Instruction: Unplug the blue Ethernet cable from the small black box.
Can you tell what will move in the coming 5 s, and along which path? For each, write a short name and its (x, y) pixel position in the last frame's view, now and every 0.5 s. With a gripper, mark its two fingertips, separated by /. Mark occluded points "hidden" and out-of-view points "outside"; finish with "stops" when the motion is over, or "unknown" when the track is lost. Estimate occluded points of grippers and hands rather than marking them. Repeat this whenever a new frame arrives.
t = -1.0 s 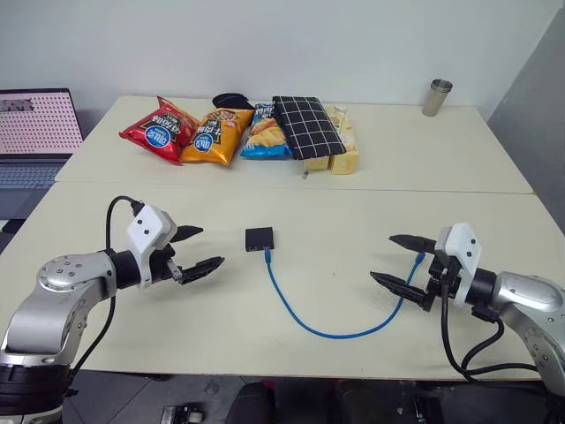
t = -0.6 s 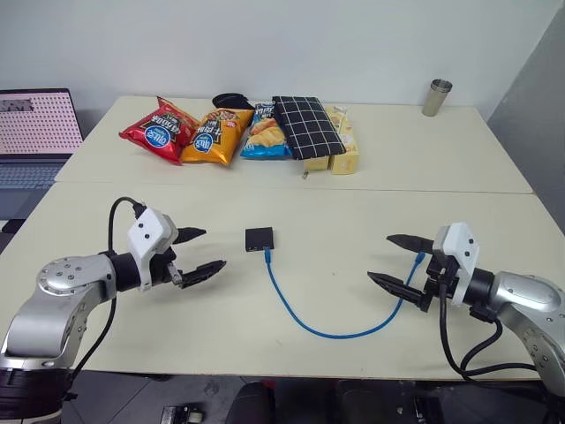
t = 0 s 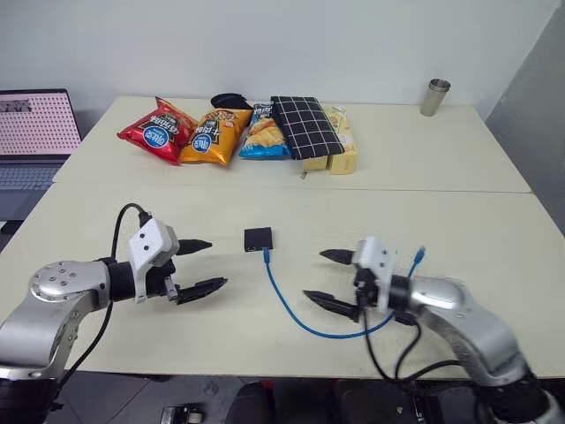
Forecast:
small black box: (259, 239) (259, 239) (258, 239) (303, 251) (314, 254) (303, 253) (287, 254) (281, 250) (275, 246) (281, 256) (282, 262)
blue Ethernet cable: (342, 303) (342, 303) (358, 296) (410, 286) (422, 284) (414, 274) (404, 261) (400, 255) (397, 251) (402, 259) (402, 261)
left gripper: (213, 245)/(228, 280) (211, 244)/(225, 280) (219, 243)/(232, 279) (233, 246)/(244, 283) (243, 254)/(253, 291) (257, 249)/(267, 280) (272, 242)/(283, 263) (277, 244)/(283, 258) (281, 246)/(282, 254) (285, 255)/(285, 264) (286, 261)/(286, 269)
right gripper: (319, 254)/(303, 291) (278, 262)/(258, 292) (288, 266)/(283, 269) (341, 264)/(334, 275) (342, 254)/(332, 266) (325, 247)/(322, 255) (308, 238)/(309, 247) (303, 233)/(303, 243) (298, 230)/(299, 247) (310, 234)/(304, 257) (305, 244)/(300, 262)

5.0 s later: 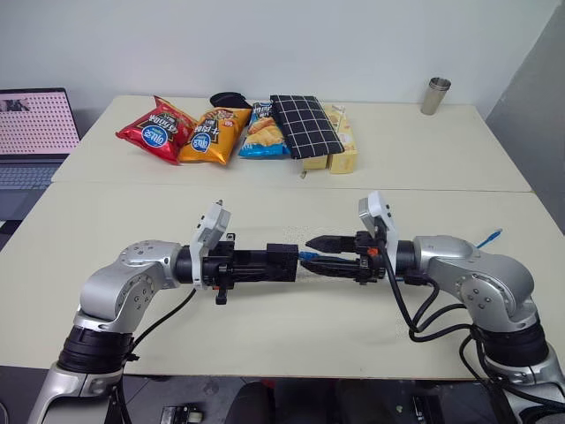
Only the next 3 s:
small black box: (282, 262) (282, 264) (280, 269) (269, 262) (259, 246) (245, 224) (230, 202)
blue Ethernet cable: (402, 261) (402, 262) (402, 268) (421, 261) (437, 254) (440, 252) (444, 250)
left gripper: (286, 261)/(286, 269) (286, 262)/(286, 271) (284, 268)/(284, 276) (274, 260)/(274, 269) (264, 244)/(265, 253) (247, 221)/(252, 229) (231, 198)/(238, 205)
right gripper: (305, 244)/(300, 262) (299, 251)/(297, 267) (298, 259)/(297, 266) (335, 235)/(333, 241) (356, 213)/(352, 221) (342, 209)/(332, 229) (328, 206)/(312, 236)

